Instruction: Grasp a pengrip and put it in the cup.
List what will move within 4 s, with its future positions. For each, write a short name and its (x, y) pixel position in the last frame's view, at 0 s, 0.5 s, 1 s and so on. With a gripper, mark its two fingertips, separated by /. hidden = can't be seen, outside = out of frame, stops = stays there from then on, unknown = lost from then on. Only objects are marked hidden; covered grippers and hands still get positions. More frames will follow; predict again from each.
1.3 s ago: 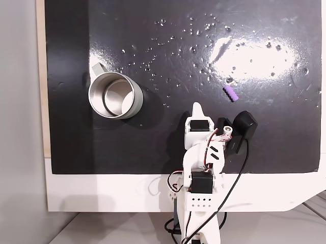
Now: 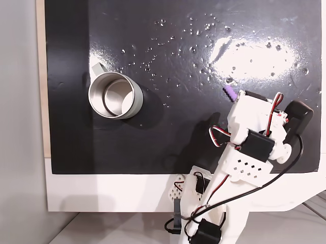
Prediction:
gripper: (241, 102)/(241, 102) (240, 99)/(251, 85) (229, 96)/(239, 82) (230, 99)/(240, 86) (227, 101)/(237, 88) (226, 101)/(227, 101) (214, 85)/(215, 85) (157, 79)/(157, 78) (123, 85)/(123, 85)

